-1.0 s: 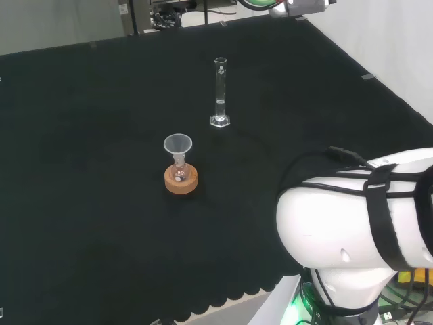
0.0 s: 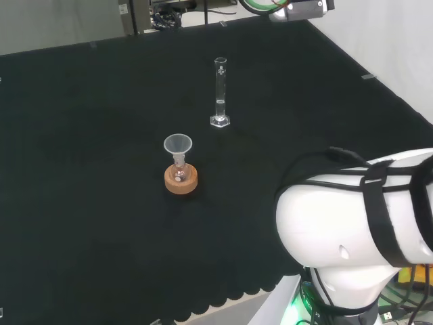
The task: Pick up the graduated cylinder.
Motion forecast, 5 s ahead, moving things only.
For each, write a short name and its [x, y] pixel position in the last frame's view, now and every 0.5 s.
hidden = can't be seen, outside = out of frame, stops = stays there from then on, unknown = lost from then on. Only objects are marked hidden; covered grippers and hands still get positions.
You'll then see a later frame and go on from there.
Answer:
robot's hand: outside outside [240, 1] [248, 13] outside [260, 19] [251, 62] [243, 77] [231, 86] [225, 86] [217, 90]

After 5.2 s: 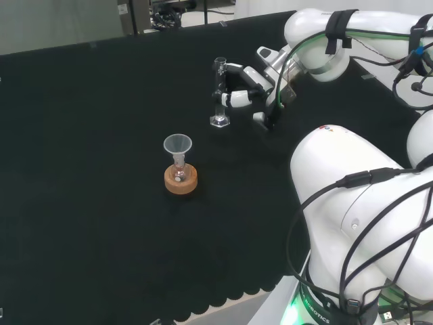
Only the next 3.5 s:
glass graduated cylinder: [221, 93] [221, 93] [221, 93] [221, 93] [221, 92] [224, 89] [227, 86] [229, 84]

